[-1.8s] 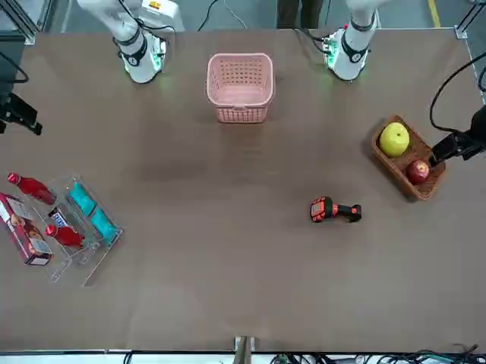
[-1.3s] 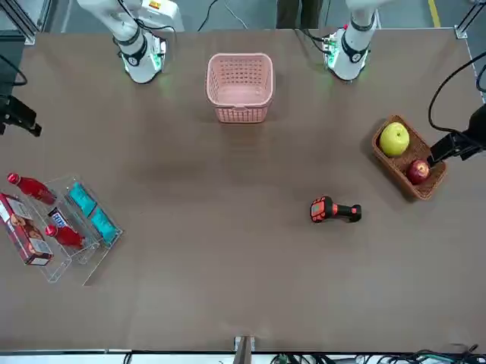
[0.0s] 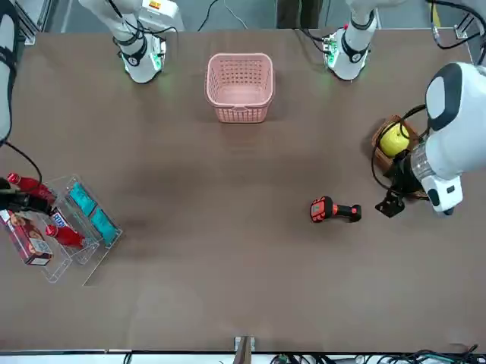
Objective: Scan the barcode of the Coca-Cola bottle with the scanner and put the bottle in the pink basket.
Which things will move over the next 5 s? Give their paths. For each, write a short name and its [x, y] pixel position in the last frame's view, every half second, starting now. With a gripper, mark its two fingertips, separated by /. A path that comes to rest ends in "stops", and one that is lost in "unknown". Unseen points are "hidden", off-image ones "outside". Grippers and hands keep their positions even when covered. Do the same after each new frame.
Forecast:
red Coca-Cola bottle: [68, 237] [68, 237] [68, 237] [68, 237] [68, 237] [68, 237] [68, 237] [68, 237] [68, 237] [64, 233] [72, 220]
left gripper: [48, 213]/[50, 206] [53, 222]/[56, 213] [59, 230]/[61, 221] [63, 234]/[66, 225] [65, 234]/[68, 224] [62, 234]/[65, 224] [60, 234]/[63, 225] [58, 234]/[61, 225] [58, 234]/[61, 226] [51, 227]/[54, 220] [56, 212]/[60, 205]
right gripper: [389, 216]/[378, 207] [373, 220]/[365, 208] [358, 223]/[351, 209] [347, 224]/[343, 209] [345, 223]/[342, 207] [345, 222]/[342, 207] [344, 221]/[342, 207] [343, 220]/[342, 206] [343, 217]/[342, 207] stops

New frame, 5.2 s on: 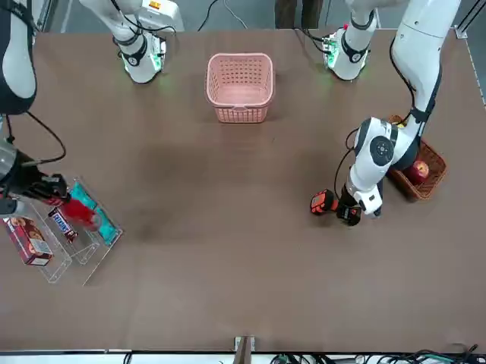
red Coca-Cola bottle: [78, 212] [136, 202] [177, 197] [218, 187] [243, 187] [252, 193] [255, 198] [256, 202] [254, 207] [254, 209] [252, 205]
orange and black barcode scanner: [333, 206] [336, 203] [330, 205] [323, 214] [308, 208] [301, 209] stops
left gripper: [62, 204]/[66, 197] [117, 194]/[121, 187] [159, 190]/[163, 182] [200, 177]/[206, 170] [226, 179]/[231, 171] [235, 185]/[240, 177] [238, 189]/[244, 181] [239, 193]/[245, 186] [237, 198]/[242, 190] [236, 200]/[241, 193] [234, 196]/[239, 188]
right gripper: [342, 214]/[342, 204] [344, 211]/[345, 202] [338, 212]/[339, 202] [332, 219]/[332, 209] [317, 213]/[317, 203] [310, 215]/[310, 205] stops

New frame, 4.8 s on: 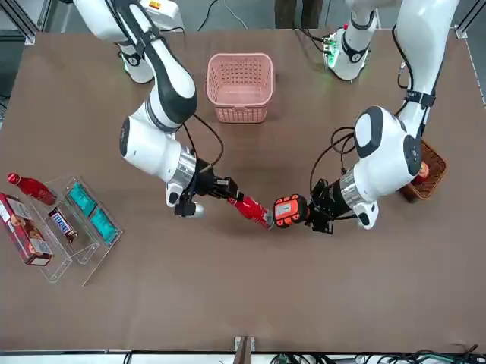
red Coca-Cola bottle: [253, 211] [250, 196] [245, 170] [230, 116] [228, 77] [240, 66] [243, 85] [244, 95] [245, 99] stops
orange and black barcode scanner: [299, 211] [300, 210] [306, 211] [323, 212] [332, 214] stops
left gripper: [235, 202]/[241, 194] [231, 187]/[236, 180] [226, 162]/[230, 155] [218, 110]/[224, 103] [221, 71]/[228, 67] [234, 58]/[242, 56] [238, 75]/[247, 73] [240, 85]/[248, 83] [240, 89]/[250, 87] [236, 91]/[253, 86] [232, 81]/[254, 72]
right gripper: [308, 217]/[308, 206] [310, 216]/[310, 206] [315, 216]/[315, 206] [332, 217]/[330, 207] [340, 218]/[339, 209] [341, 220]/[340, 210] [340, 218]/[339, 209] [340, 218]/[339, 209] [340, 219]/[339, 208] [341, 224]/[340, 206] [350, 232]/[349, 209]

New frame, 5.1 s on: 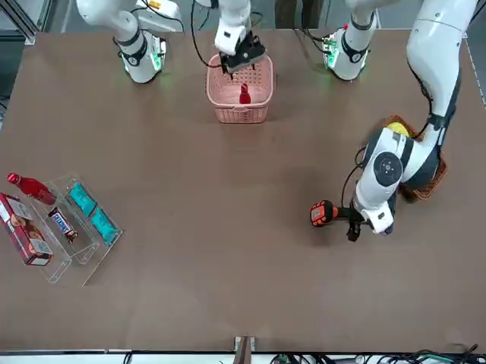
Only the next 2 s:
left gripper: [231, 78]/[254, 69] [161, 119]/[190, 115] [67, 144]/[99, 145] [60, 150]/[64, 143] [59, 149]/[62, 142]
right gripper: [352, 234]/[351, 210] [401, 237]/[398, 226] [440, 217]/[434, 210] [473, 180]/[469, 172] [454, 164]/[450, 156]

